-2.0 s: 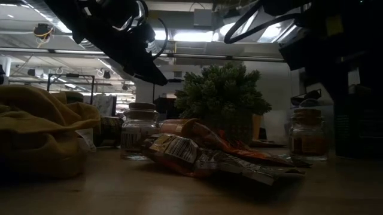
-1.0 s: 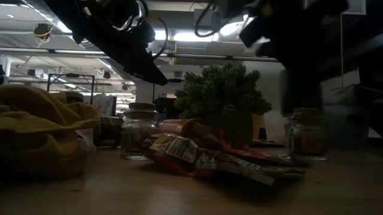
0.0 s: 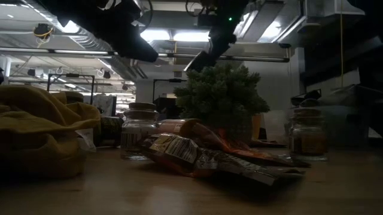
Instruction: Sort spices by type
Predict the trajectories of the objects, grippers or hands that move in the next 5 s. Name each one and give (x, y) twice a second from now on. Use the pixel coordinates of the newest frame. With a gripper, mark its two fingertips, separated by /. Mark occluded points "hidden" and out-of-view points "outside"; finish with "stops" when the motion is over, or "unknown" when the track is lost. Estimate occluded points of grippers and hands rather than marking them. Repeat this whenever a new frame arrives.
robot's left gripper: (155, 60)/(157, 57) (155, 63)/(157, 60) (155, 64)/(157, 61) (155, 64)/(157, 61) (155, 64)/(157, 61) (153, 59)/(153, 50) (119, 76)/(119, 61) (129, 56)/(121, 36) (153, 55)/(137, 36) (163, 64)/(146, 47) (163, 63)/(146, 48)
robot's right gripper: (208, 61)/(208, 60) (196, 84)/(196, 83) (194, 102)/(195, 101) (194, 103)/(195, 101) (196, 104)/(197, 101) (205, 85)/(204, 82) (195, 64)/(194, 62) (210, 64)/(206, 64) (221, 21)/(218, 28) outside outside

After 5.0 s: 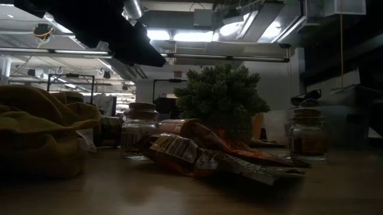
glass jar of red spice: (308, 135) (308, 135) (308, 135) (308, 135) (308, 135) (310, 135) (310, 135) (323, 110) hidden hidden hidden
robot's right gripper: outside (347, 63)/(320, 67) (328, 101)/(306, 102) (320, 109)/(299, 108) (316, 109)/(296, 109) (317, 109)/(297, 110) (318, 126)/(298, 124) (333, 101)/(314, 103) outside/(357, 55) outside outside

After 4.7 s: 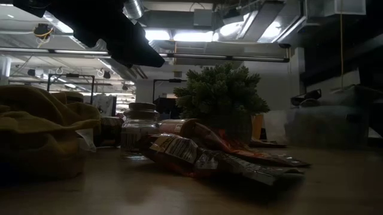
robot's left gripper: (162, 63)/(146, 46) (162, 63)/(145, 46) (163, 62)/(145, 47) (163, 63)/(145, 47) (163, 63)/(145, 46) (163, 63)/(145, 46) (162, 63)/(146, 46) (162, 65)/(145, 48) (142, 92)/(125, 80) (141, 103)/(126, 96) (149, 127)/(135, 126)
robot's right gripper: outside outside outside outside outside outside outside outside outside outside/(373, 17) outside/(313, 14)

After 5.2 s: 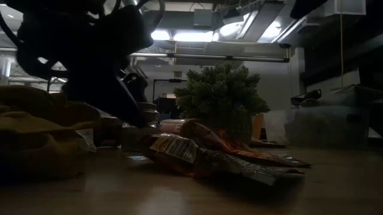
glass spice jar with barcode label: (141, 131) (150, 121) (190, 76) (227, 31) (243, 5) (246, 2) (263, 6) (279, 10) hidden hidden hidden
robot's left gripper: (159, 128)/(147, 127) (164, 123)/(159, 120) (211, 63)/(210, 53) (240, 13)/outside outside outside outside outside (217, 10)/outside (218, 8)/outside (218, 8)/outside
robot's right gripper: outside/(299, 15) outside/(292, 8) outside/(304, 16) outside/(276, 10) outside/(254, 9) outside/(240, 12) outside/(244, 11) outside/(292, 15) outside outside outside

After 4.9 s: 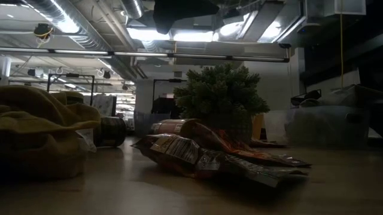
orange spice packet: (241, 148) (241, 148) (241, 148) (241, 148) (241, 148) (241, 148) (241, 148) (241, 148) (241, 148) (241, 148) (232, 142)
robot's left gripper: (218, 8)/outside (218, 8)/outside (219, 8)/outside (219, 7)/outside (219, 8)/outside (219, 8)/outside (219, 7)/outside (249, 32)/(258, 3) (229, 115)/(233, 112) (223, 140)/(222, 147) (223, 147)/(222, 151)
robot's right gripper: outside outside outside outside outside outside outside outside outside outside/(370, 42) (379, 30)/(366, 39)

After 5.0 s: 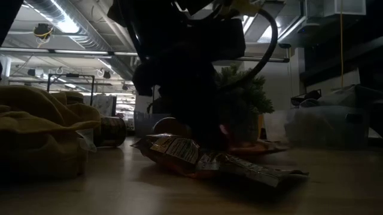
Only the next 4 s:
orange spice packet: (232, 142) (224, 72) hidden hidden hidden hidden hidden hidden hidden
robot's left gripper: (223, 147)/(222, 151) (212, 69)/(212, 66) outside outside outside outside outside outside outside
robot's right gripper: (379, 30)/(366, 39) (378, 26)/(365, 37) (377, 26)/(364, 37) (379, 25)/(364, 36) (381, 23)/(365, 36) (362, 19)/(348, 27) (333, 49)/(323, 42) (316, 77)/(300, 62) (291, 93)/(272, 87)

